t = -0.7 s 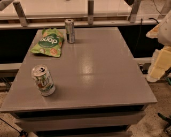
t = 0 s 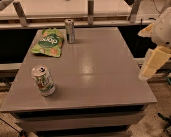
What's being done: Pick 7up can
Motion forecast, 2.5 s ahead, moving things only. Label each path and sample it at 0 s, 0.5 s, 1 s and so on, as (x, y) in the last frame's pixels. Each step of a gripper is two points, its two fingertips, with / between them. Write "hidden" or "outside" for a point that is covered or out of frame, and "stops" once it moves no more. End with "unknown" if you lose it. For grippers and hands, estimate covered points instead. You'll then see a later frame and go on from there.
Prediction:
7up can: (44, 81) (44, 81) (44, 81) (44, 81) (44, 81) (39, 83)
robot gripper: (138, 34)/(142, 78) (105, 37)/(113, 79) (71, 41)/(83, 80) (45, 47)/(63, 84) (39, 61)/(55, 90) (30, 69)/(40, 88)

